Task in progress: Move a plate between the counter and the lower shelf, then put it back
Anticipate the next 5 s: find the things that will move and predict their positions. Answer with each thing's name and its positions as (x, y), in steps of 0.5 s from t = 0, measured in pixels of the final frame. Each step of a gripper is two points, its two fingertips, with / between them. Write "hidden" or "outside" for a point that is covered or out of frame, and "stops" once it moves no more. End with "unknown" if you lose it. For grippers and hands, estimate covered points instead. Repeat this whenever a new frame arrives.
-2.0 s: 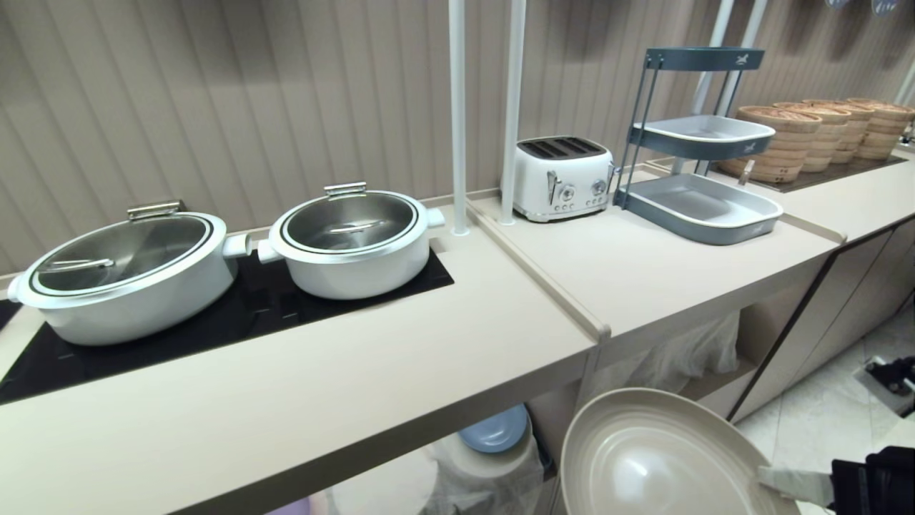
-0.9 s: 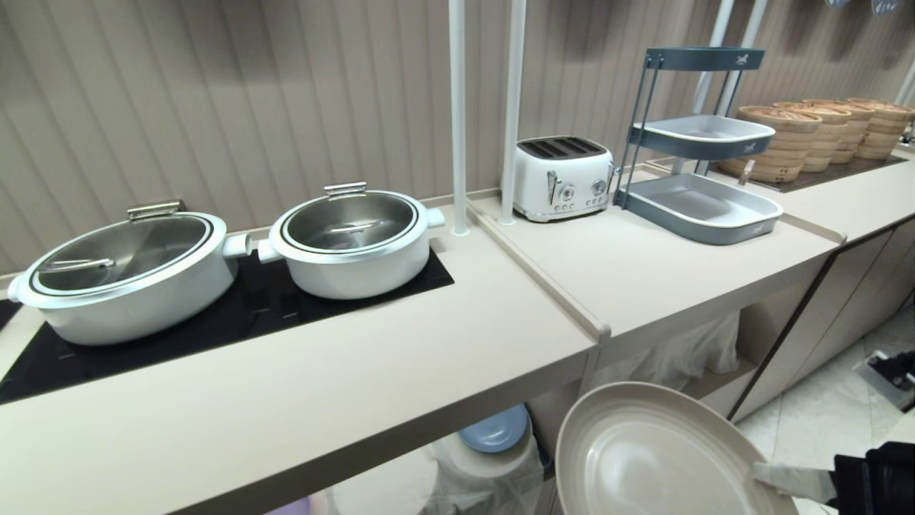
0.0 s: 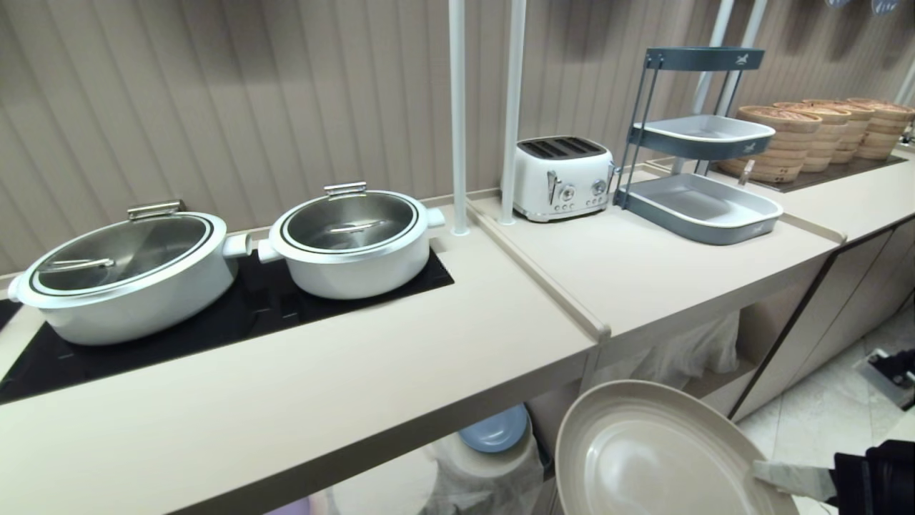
beige plate: (678, 486) (678, 488) (679, 489) (679, 490) (679, 488) (677, 486) (672, 476) (652, 439) (613, 380) (557, 354) (509, 354)
robot's right gripper: (757, 473)/(760, 474) (757, 474)/(760, 475) (757, 476)/(760, 476) (757, 477)/(760, 477) (756, 474)/(759, 474) (753, 471)/(757, 472) (751, 462)/(754, 462) (727, 419)/(731, 420) (679, 360)/(682, 361) (613, 333)/(615, 334) (558, 339)/(561, 340)

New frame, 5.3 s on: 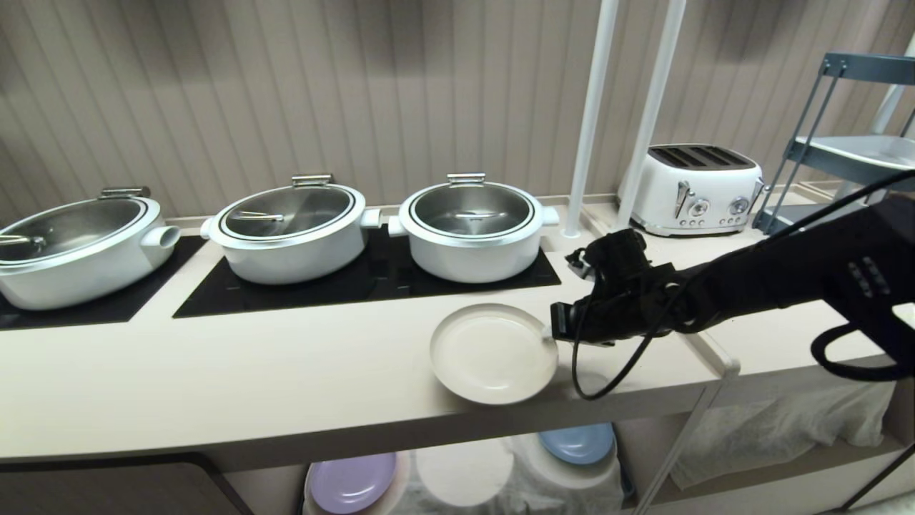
robot's right gripper: (545, 336)/(548, 336) (533, 327)/(535, 328) (532, 331)/(534, 331) (532, 333)/(534, 334) (521, 330)/(545, 335) (516, 315)/(553, 324) (526, 307)/(570, 315) (554, 300)/(603, 306) (635, 341)/(659, 339) (753, 349)/(757, 349) (909, 373)/(913, 372)

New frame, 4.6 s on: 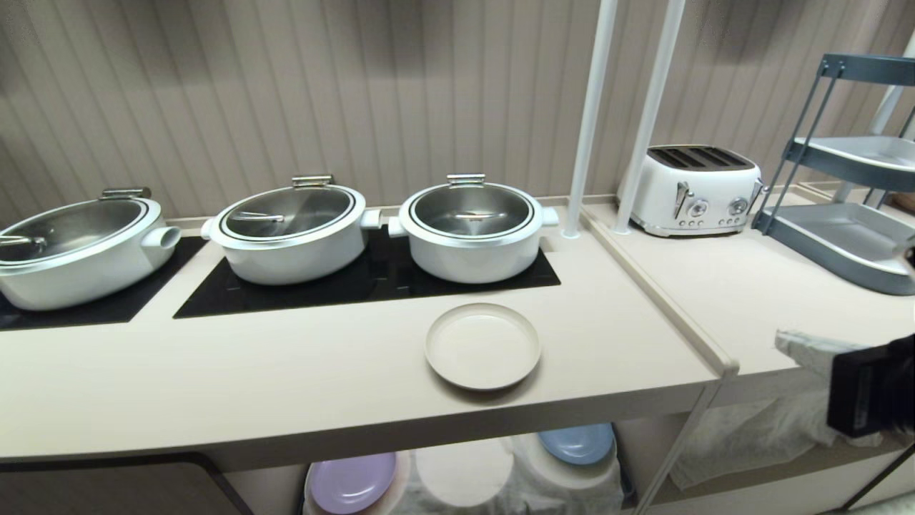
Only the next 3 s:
robot's right gripper: (778, 345)/(781, 344) outside outside outside outside outside outside

